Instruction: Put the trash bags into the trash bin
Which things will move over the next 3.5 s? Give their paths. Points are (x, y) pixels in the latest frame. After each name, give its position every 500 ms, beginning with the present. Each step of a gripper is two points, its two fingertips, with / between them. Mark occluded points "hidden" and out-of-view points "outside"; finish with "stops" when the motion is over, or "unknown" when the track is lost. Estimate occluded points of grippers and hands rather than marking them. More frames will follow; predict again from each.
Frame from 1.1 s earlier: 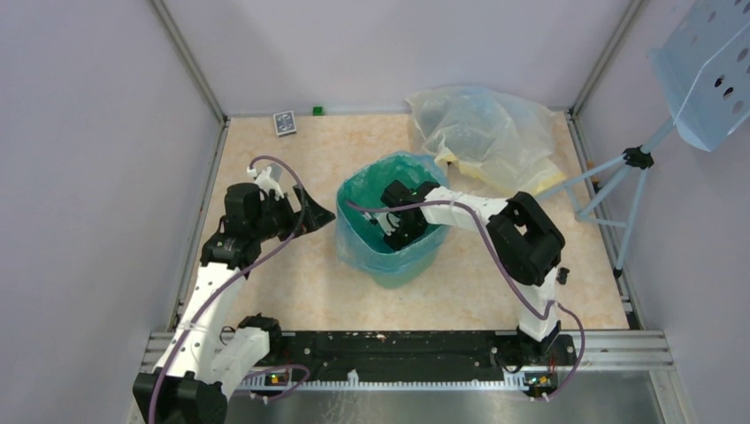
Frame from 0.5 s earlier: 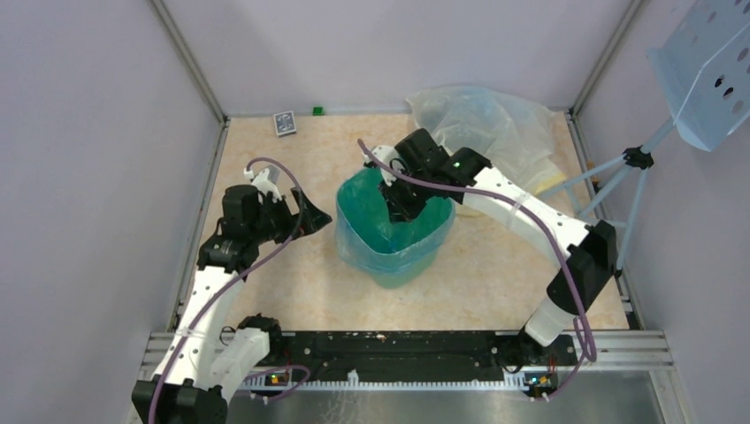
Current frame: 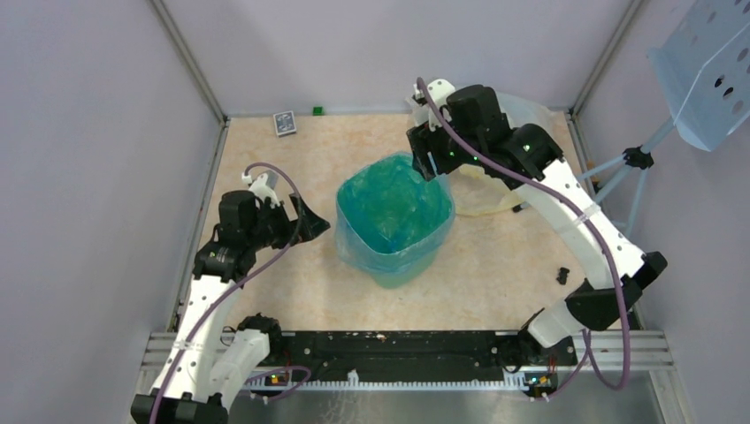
green trash bin with blue liner: (395, 219) (381, 203) (378, 176) (379, 165) stops
robot's left gripper: (302, 231)/(327, 224) (298, 229)/(324, 221) (294, 222)/(321, 213) (292, 216)/(319, 211) (302, 222)/(327, 220) (287, 220)/(314, 214) (268, 217)/(298, 211) (280, 207)/(309, 210)
robot's right gripper: (415, 165)/(436, 151) (409, 170)/(410, 170) (404, 132)/(423, 126) (432, 149)/(461, 139) (478, 231)/(509, 228) (509, 216)/(539, 220) (508, 203)/(539, 207) (506, 203)/(538, 207)

